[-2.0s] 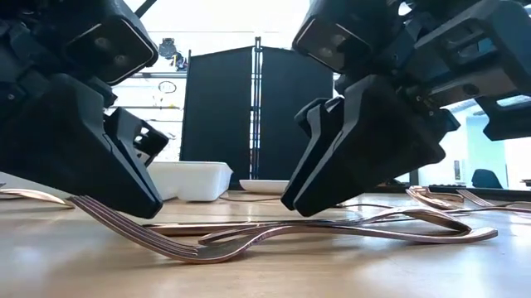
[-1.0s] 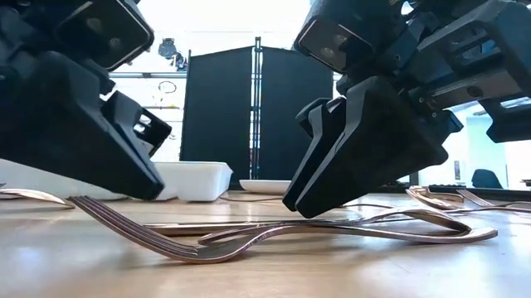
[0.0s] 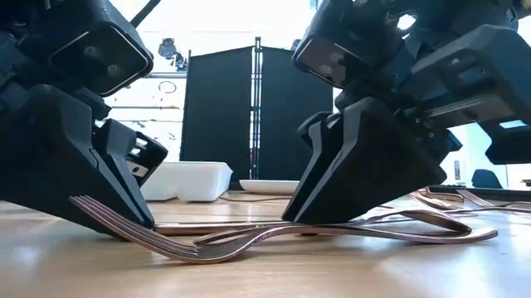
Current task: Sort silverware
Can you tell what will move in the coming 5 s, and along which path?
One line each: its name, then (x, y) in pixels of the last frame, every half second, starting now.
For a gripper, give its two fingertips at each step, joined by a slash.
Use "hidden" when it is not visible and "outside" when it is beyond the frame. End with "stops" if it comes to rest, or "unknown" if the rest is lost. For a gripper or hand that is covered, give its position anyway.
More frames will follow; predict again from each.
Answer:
copper knife: (307, 226) (317, 226) (288, 222) (259, 218) (252, 216) (251, 216) (251, 218) (251, 218) (247, 218) (228, 217) (224, 213)
copper fork: (280, 233) (292, 233) stops
robot's left gripper: (130, 244)/(128, 244) (138, 232)/(135, 232) (191, 185)/(176, 184) (200, 206)/(186, 206) (193, 236)/(179, 237) (178, 254)/(170, 260) (176, 256)/(172, 259) (191, 232)/(190, 232) (207, 186)/(206, 187) (224, 207)/(210, 212) (211, 231)/(200, 237)
robot's right gripper: (308, 258)/(298, 249) (305, 265)/(303, 263) (268, 238)/(267, 237) (234, 208)/(233, 207) (220, 192)/(220, 192) (224, 191)/(224, 191) (237, 185)/(237, 185) (261, 181)/(259, 180) (266, 248)/(263, 239) (252, 221)/(252, 221) (231, 199)/(231, 198)

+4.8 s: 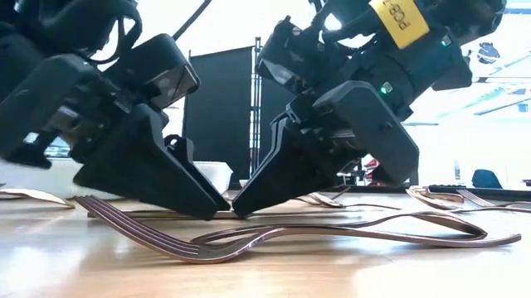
copper knife: (222, 214) (227, 212) (230, 212) (229, 213) (219, 213) (201, 212) (212, 212) (227, 212) (231, 215) stops
robot's left gripper: (220, 217)/(208, 221) (197, 250)/(193, 254) (206, 237)/(206, 237) (210, 207)/(210, 207) (214, 181)/(211, 182) (206, 213)/(193, 220) (203, 215)/(203, 215) (205, 213)/(205, 213) (205, 205)/(205, 205) (194, 160)/(193, 160) (148, 202)/(123, 213)
robot's right gripper: (244, 212)/(244, 212) (227, 161)/(227, 161) (278, 210)/(274, 203) (331, 245)/(322, 236) (321, 238)/(321, 238) (293, 161)/(293, 161) (299, 202)/(299, 202) (284, 174)/(284, 174) (304, 196)/(301, 194) (310, 247)/(310, 247) (295, 217)/(295, 216)

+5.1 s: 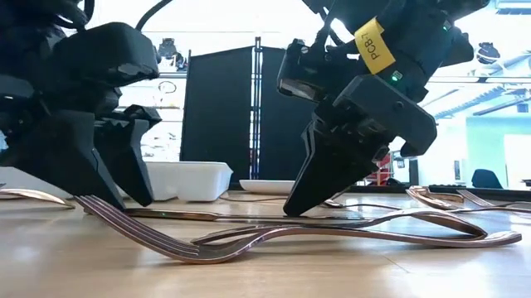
copper knife: (235, 217) (240, 217) (256, 217) (267, 215) (267, 215) (258, 215) (253, 215) (250, 215) stops
copper spoon: (479, 208) (479, 208) (479, 208) (479, 208) (479, 208) (479, 208) (476, 208) (466, 208) (465, 208) (460, 208) (456, 208)
robot's left gripper: (140, 206)/(113, 217) (98, 232)/(84, 237) (123, 224)/(123, 224) (149, 215)/(149, 215) (144, 218)/(144, 218) (131, 222)/(131, 222) (121, 223)/(121, 223) (120, 225)/(120, 225) (116, 230)/(116, 230) stops
robot's right gripper: (295, 216)/(294, 215) (288, 211)/(288, 210) (266, 184)/(266, 183) (306, 208)/(296, 201) (359, 162)/(348, 166) (416, 123)/(433, 158) (402, 185)/(424, 213) (385, 212)/(410, 237) (381, 218)/(407, 242) (364, 216)/(388, 236) (366, 218)/(390, 238)

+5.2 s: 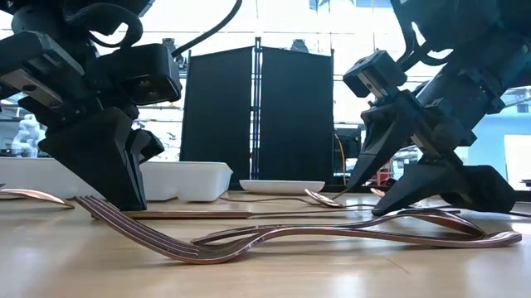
copper knife: (246, 215) (245, 215) (204, 216) stops
copper spoon: (455, 208) (454, 208) (441, 207) stops
robot's left gripper: (117, 230)/(117, 230) (117, 230)/(117, 230) (117, 230)/(117, 230) (120, 229)/(120, 229) (148, 214)/(148, 214) (145, 172)/(145, 172) (45, 175)/(45, 175) (40, 213)/(39, 213) (37, 214)/(37, 214) (34, 215)/(34, 215) (27, 218)/(27, 218)
robot's right gripper: (371, 220)/(395, 241) (365, 205)/(389, 230) (336, 169)/(358, 198) (330, 136)/(339, 168) (362, 142)/(335, 138) (367, 198)/(339, 174) (352, 213)/(328, 187) (351, 213)/(328, 187) (368, 220)/(344, 195) (372, 219)/(347, 193) (342, 223)/(323, 197)

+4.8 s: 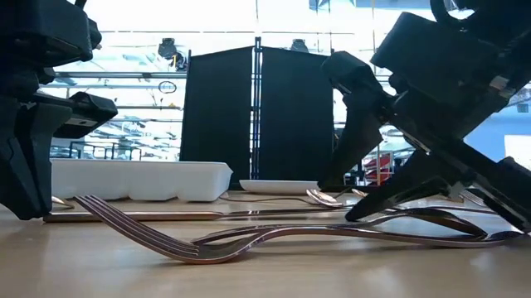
copper knife: (207, 215) (206, 214) (205, 214) (214, 190) (213, 185) (208, 199) (213, 197) (216, 195) (220, 194) (196, 118) (136, 124)
robot's left gripper: (34, 216)/(34, 216) (25, 219)/(25, 219) (24, 219)/(24, 219) (30, 217)/(30, 217) (113, 143)/(113, 143) (114, 143)/(114, 143) (178, 162)/(168, 169) (194, 206)/(177, 227) (190, 199)/(189, 200) (175, 121)/(175, 121) (118, 96)/(119, 96)
robot's right gripper: (346, 223)/(323, 195) (355, 230)/(340, 210) (352, 230)/(340, 213) (345, 225)/(344, 224) (343, 208)/(343, 208) (337, 207)/(337, 207) (337, 210)/(337, 210) (339, 212)/(339, 212) (333, 198)/(333, 198) (334, 96)/(334, 96) (337, 95)/(337, 93)

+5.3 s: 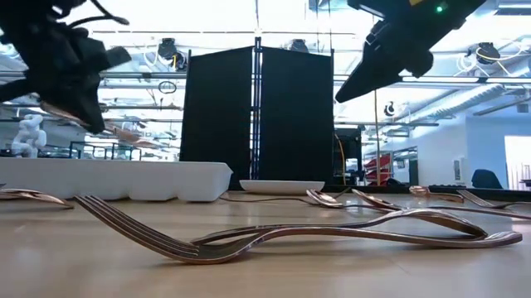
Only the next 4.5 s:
copper knife: (100, 127) (113, 145) hidden hidden hidden hidden hidden hidden hidden hidden
robot's left gripper: (101, 130)/(102, 130) (115, 150)/(118, 149) (114, 171)/(118, 170) (118, 169)/(134, 165) (166, 102)/(173, 94) (213, 83)/(218, 78) (265, 38)/(265, 33) (202, 19)/(198, 9) (205, 33)/(201, 24) (206, 33)/(202, 25)
robot's right gripper: (338, 98)/(339, 97) (338, 98)/(338, 96) (338, 98)/(338, 96) (337, 97)/(338, 96) (337, 97)/(337, 95) (330, 90)/(331, 89) (420, 131)/(419, 133) outside outside (529, 136)/(518, 142)

